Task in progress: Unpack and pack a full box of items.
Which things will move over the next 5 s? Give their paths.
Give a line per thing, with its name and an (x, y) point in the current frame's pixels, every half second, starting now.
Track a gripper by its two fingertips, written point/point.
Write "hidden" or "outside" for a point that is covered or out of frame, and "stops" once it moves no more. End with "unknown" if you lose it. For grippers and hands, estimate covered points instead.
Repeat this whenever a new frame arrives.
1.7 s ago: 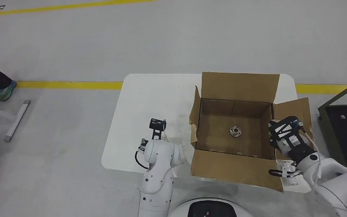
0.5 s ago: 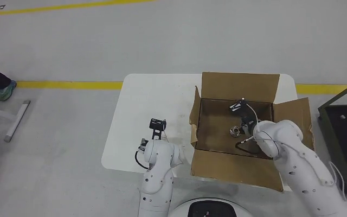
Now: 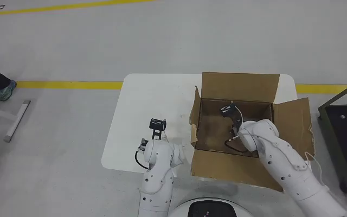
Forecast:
round metal flange: (235, 131) hidden hidden hidden hidden hidden hidden (237, 116) (239, 115) (257, 107) (270, 106)
robot's right gripper: (234, 128)/(238, 125) (228, 128)/(239, 123) (227, 131)/(239, 126) (226, 130)/(238, 125) (228, 131)/(240, 126) (230, 131)/(237, 128) (231, 123)/(235, 121) (236, 115)/(241, 113) (236, 114)/(241, 112) (253, 103)/(259, 101) (268, 105)/(274, 103)

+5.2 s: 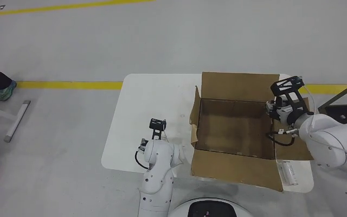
round metal flange: (272, 107) (287, 106) (308, 112) (321, 122) hidden hidden hidden hidden hidden hidden (297, 163)
robot's right gripper: (268, 105)/(274, 103) (283, 103)/(289, 101) (309, 108)/(316, 107) (322, 117)/(330, 117) (318, 139)/(325, 140) (303, 154)/(309, 154) (298, 158)/(304, 158) (298, 159)/(304, 159) (295, 160)/(301, 160) (291, 158)/(306, 158) (305, 135)/(345, 141)

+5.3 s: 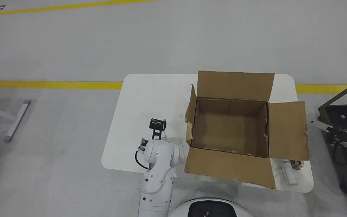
open cardboard box: (234, 128) (234, 128) (234, 128) (234, 122) stops
robot's left gripper: (139, 144)/(167, 150) (139, 144)/(167, 150) (139, 144)/(167, 150) (139, 144)/(167, 150) (139, 144)/(167, 150) (139, 144)/(167, 150) (139, 144)/(167, 150) (139, 144)/(167, 150) (135, 153)/(164, 157) (137, 156)/(167, 157) (139, 153)/(167, 153)
robot's right gripper: (312, 122)/(331, 137) (302, 121)/(305, 138) (288, 121)/(289, 124) (287, 113)/(287, 114) (284, 111)/(285, 114) (320, 90)/(322, 101) (314, 90)/(317, 92) (303, 105)/(304, 105) (297, 115)/(297, 115) stops

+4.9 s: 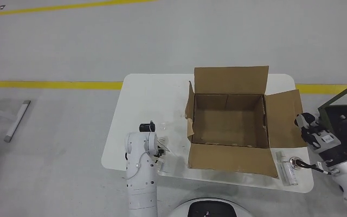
open cardboard box: (233, 121) (233, 121) (233, 121) (233, 121) (233, 121) (232, 121) (229, 121) (215, 120) (212, 120) stops
clear plastic water bottle: (158, 156) (158, 156) (158, 156) (158, 154) (156, 146) (153, 135) (152, 132) (149, 119) (147, 113) (164, 111) (186, 109)
robot's left gripper: (138, 153)/(167, 153) (138, 155)/(166, 157) (143, 158)/(165, 160) (147, 159)/(163, 161) (145, 149)/(161, 150) (144, 138)/(161, 140) (142, 136)/(159, 138) (140, 123)/(158, 124) (137, 116)/(157, 117) (144, 100)/(165, 102) (190, 96)/(209, 103)
robot's right gripper: (297, 115)/(297, 115) (297, 115)/(297, 115) (297, 115)/(297, 115) (297, 115)/(297, 115) (313, 102)/(322, 102) (326, 107)/(334, 121) (285, 120)/(289, 123) (265, 120)/(265, 121) (284, 104)/(293, 110) (317, 97)/(340, 98) (335, 97)/(335, 97)

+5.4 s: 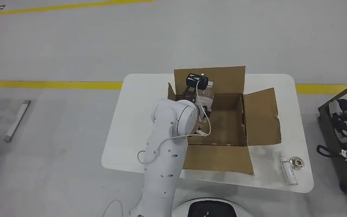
clear plastic water bottle: (203, 107) (203, 113) (202, 119) (199, 123) (197, 125) stops
robot's left gripper: (193, 106)/(211, 112) (197, 115)/(214, 120) (193, 123)/(209, 125) (187, 126)/(203, 127) (187, 128)/(202, 129) (180, 126)/(208, 128) (184, 108)/(214, 115) (167, 103)/(203, 109) stops
robot's right gripper: (331, 100)/(331, 100) (331, 99)/(332, 99) (333, 99)/(333, 99) (333, 99)/(333, 99) (333, 100)/(334, 100) (334, 101)/(335, 101) (331, 101)/(331, 101) (319, 114)/(319, 114) (314, 131)/(314, 131) (304, 145)/(305, 145) (289, 159)/(301, 156)

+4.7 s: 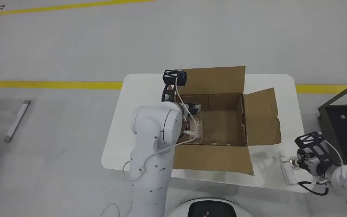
white spray bottle: (288, 169) (288, 169) (288, 169) (288, 169) (287, 169) (285, 169) (285, 168) (288, 159) (294, 146) (291, 133) (253, 120)
robot's left gripper: (166, 102)/(202, 108) (166, 102)/(202, 108) (166, 102)/(202, 108) (166, 102)/(202, 108) (166, 102)/(202, 108) (166, 102)/(202, 108) (166, 102)/(202, 108) (166, 102)/(202, 108) (166, 102)/(202, 108) (128, 105)/(164, 100) (127, 105)/(164, 100)
robot's right gripper: (298, 155)/(298, 155) (283, 162)/(309, 155) (277, 170)/(308, 162) (282, 170)/(295, 166) (280, 171)/(295, 168) (278, 172)/(293, 168) (281, 171)/(289, 169) (288, 148)/(297, 147) (297, 135)/(303, 132) (288, 133)/(294, 130) (245, 118)/(253, 115)

